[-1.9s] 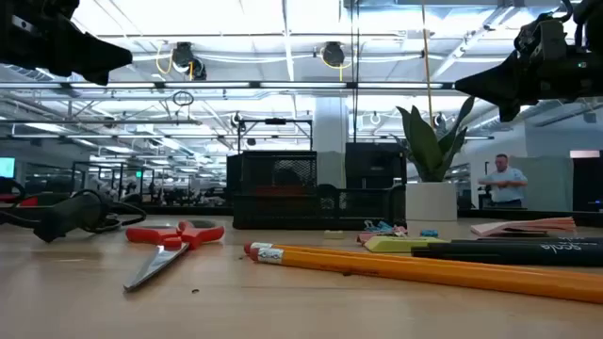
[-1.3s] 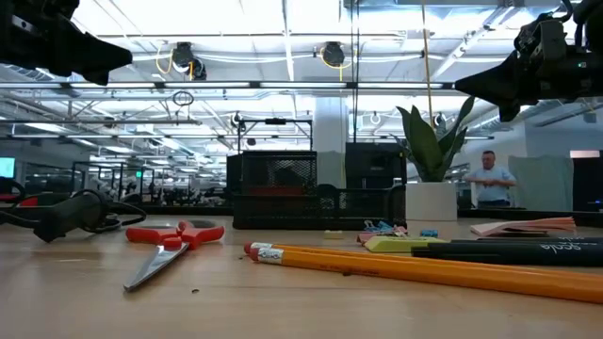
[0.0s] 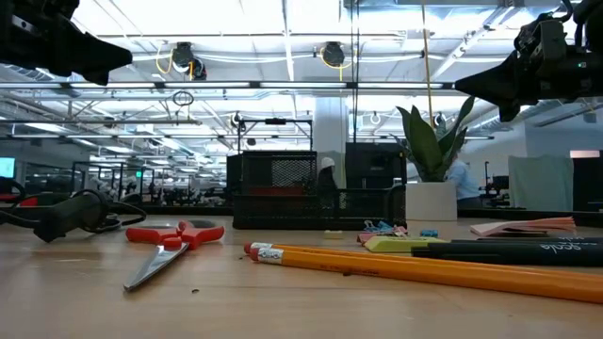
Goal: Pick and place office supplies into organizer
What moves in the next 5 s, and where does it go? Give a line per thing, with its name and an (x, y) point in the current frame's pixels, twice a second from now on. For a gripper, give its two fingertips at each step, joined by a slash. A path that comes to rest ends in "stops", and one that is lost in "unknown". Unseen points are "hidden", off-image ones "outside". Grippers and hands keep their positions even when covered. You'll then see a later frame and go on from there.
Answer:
robot's left gripper: (131, 58)/(126, 55) (131, 58)/(126, 55) (131, 58)/(126, 55) (131, 58)/(126, 55) (131, 54)/(127, 51) (133, 26)/(128, 21) (155, 24)/(152, 19) (174, 18)/(171, 14) (177, 27)/(175, 24) stops
robot's right gripper: (455, 88)/(455, 88) (455, 88)/(455, 88) (455, 88)/(455, 88) (455, 88)/(455, 88) (455, 88)/(455, 88) (455, 88)/(455, 88) (454, 88)/(454, 88) (453, 89)/(453, 90) (451, 52)/(442, 65) (419, 88)/(409, 99) (453, 88)/(433, 105)

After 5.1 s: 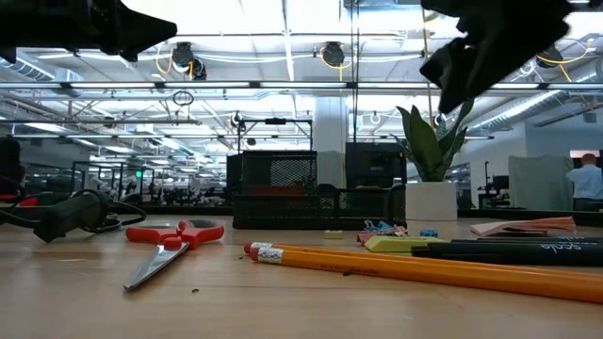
black pen: (545, 242) (545, 242) (545, 242) (545, 242) (539, 236) (509, 209) (467, 157) (343, 58) (332, 30) (351, 40) (300, 55)
robot's right gripper: (465, 97)/(442, 113) (518, 169)/(487, 178) (562, 207)/(519, 208) (583, 268)/(536, 258) (591, 284)/(556, 275) (565, 270)/(554, 268) (452, 150)/(447, 151) (317, 53)/(316, 55) (330, 2)/(329, 4) (343, 33)/(343, 35) (292, 52)/(292, 53)

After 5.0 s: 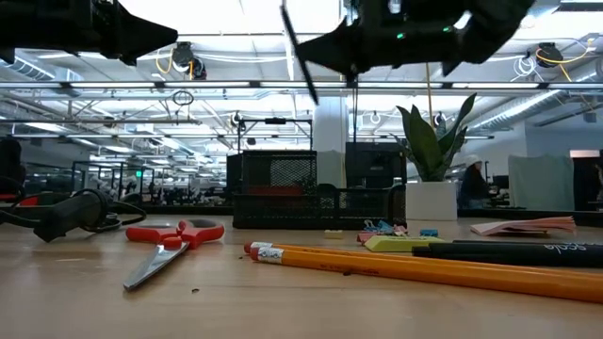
black pen: (300, 55) (266, 98) (272, 132) (278, 150) (278, 151) (271, 149) (261, 151) (273, 180) stops
robot's right gripper: (292, 52)/(292, 53) (261, 96)/(261, 96) (263, 129)/(264, 130) (270, 147)/(270, 147) (273, 153)/(274, 153) (264, 152)/(265, 152) (259, 159)/(260, 159) (258, 159)/(262, 161) (284, 93)/(288, 96) (376, 72)/(375, 73) (421, 49)/(421, 49)

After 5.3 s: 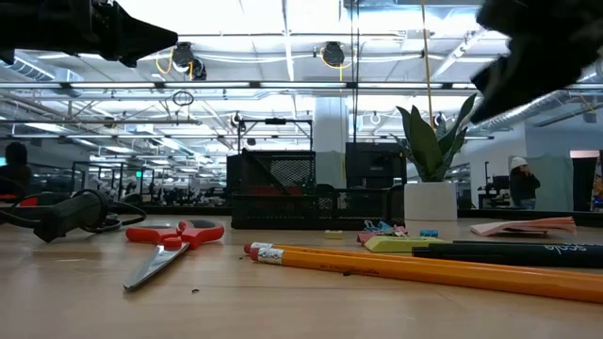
black pen: hidden hidden hidden hidden hidden hidden hidden hidden (518, 149) (389, 62) (327, 55)
robot's right gripper: (479, 122)/(479, 123) (583, 106)/(583, 106) outside outside outside outside outside outside (513, 163)/(511, 164) (362, 42)/(362, 44) (317, 46)/(317, 47)

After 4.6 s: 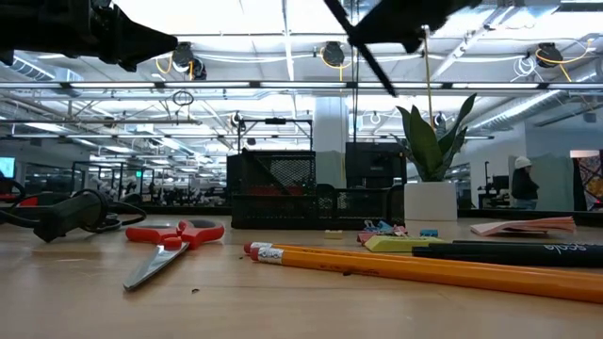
black pen: (356, 40) (319, 58) (277, 97) (273, 132) (271, 153) (270, 158) (270, 158) (273, 177) stops
robot's right gripper: (346, 36)/(346, 38) (310, 54)/(310, 55) (268, 90)/(269, 92) (263, 128)/(264, 129) (267, 156)/(267, 156) (269, 168)/(270, 169) (274, 177)/(275, 177) (273, 177)/(275, 178) (290, 112)/(291, 113) outside (414, 70)/(414, 70)

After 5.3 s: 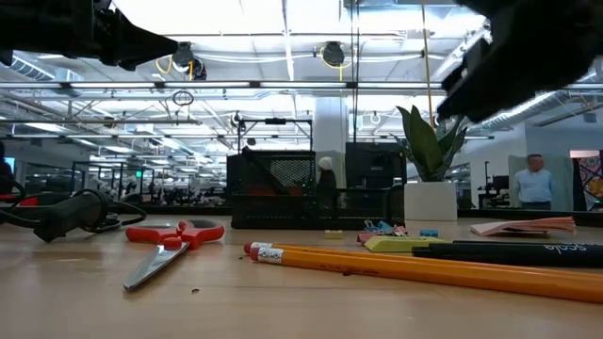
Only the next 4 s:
black pen: (532, 245) (532, 245) (532, 245) (531, 244) (530, 244) (529, 243) (516, 241) (505, 240) (505, 240)
robot's right gripper: (441, 112)/(441, 112) (453, 149)/(452, 150) (540, 159)/(512, 176) (590, 194)/(551, 207) (591, 244)/(554, 246) (544, 248)/(522, 241) (509, 175)/(472, 174) (502, 182)/(459, 184) (515, 269)/(472, 259)

